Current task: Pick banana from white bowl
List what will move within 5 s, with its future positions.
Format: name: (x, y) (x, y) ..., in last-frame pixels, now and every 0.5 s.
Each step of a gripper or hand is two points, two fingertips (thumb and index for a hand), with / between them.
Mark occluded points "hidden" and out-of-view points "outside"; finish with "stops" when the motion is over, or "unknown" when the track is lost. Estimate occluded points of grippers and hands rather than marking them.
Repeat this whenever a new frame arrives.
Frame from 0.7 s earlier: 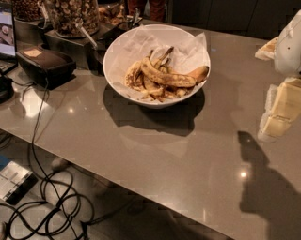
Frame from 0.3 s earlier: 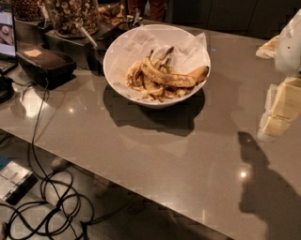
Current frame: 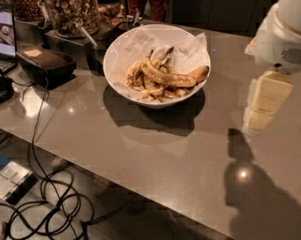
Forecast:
robot gripper: (254, 135)/(246, 130) (230, 124)/(226, 119) (206, 110)/(205, 105) (186, 98)/(187, 92) (175, 89)/(178, 84) (169, 84)/(172, 78) (163, 83)/(167, 75) (159, 83)/(164, 74) (154, 82)/(161, 72) (150, 80)/(158, 69) (146, 79)/(157, 67)
human hand: outside outside outside outside (285, 37)/(288, 39) (237, 21)/(241, 24) outside outside outside outside outside

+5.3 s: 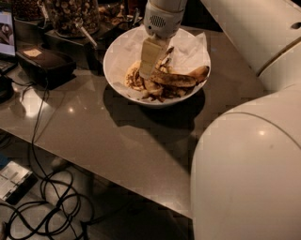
brown-spotted banana: (164, 75) (164, 75) (164, 75) (164, 76) (165, 75) (167, 73) (169, 71) (171, 67) (164, 67) (146, 72) (139, 73)
robot gripper: (144, 78)/(156, 67) (143, 80)/(156, 68) (144, 84)/(159, 71) (150, 84)/(160, 71) (154, 83)/(162, 70) (156, 81)/(164, 69) (159, 80)/(166, 67) (162, 77)/(169, 64) (155, 77)/(161, 65) (139, 84)/(145, 71) (133, 86)/(139, 72)

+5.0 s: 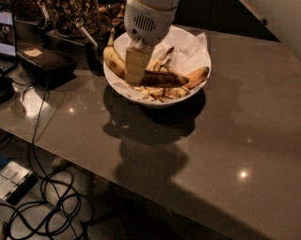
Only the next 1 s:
brown-spotted banana: (139, 73) (124, 81) (109, 89)
robot gripper: (133, 86)/(139, 72) (117, 95)/(124, 80) (101, 104)/(109, 88)

